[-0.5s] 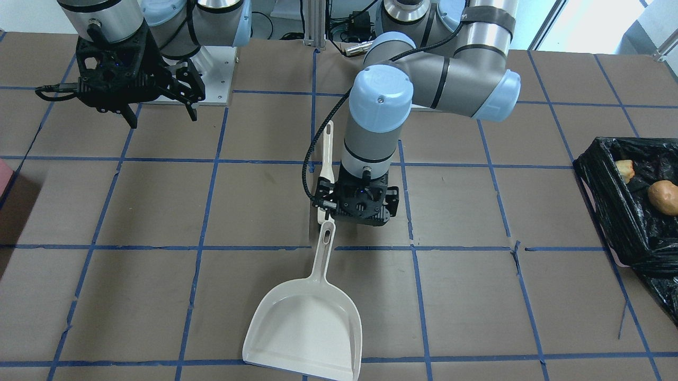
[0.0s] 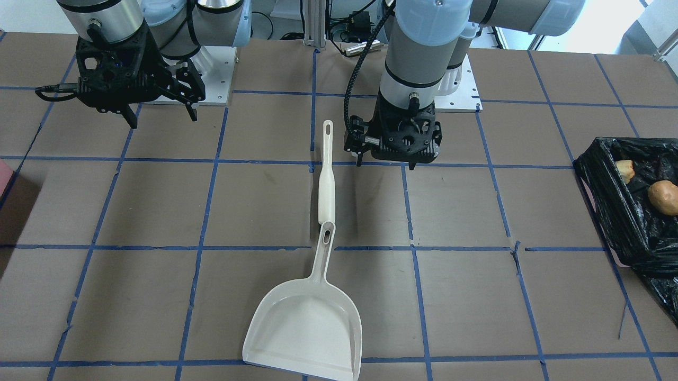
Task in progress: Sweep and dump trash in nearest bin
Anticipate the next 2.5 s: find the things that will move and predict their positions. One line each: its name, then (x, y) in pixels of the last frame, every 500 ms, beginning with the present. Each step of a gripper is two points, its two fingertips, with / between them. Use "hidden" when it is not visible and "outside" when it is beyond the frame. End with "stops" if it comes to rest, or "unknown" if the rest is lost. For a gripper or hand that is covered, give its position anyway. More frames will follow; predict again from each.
robot's left gripper: (408, 168)/(361, 165) (483, 130)/(430, 132) (497, 128)/(444, 130) stops

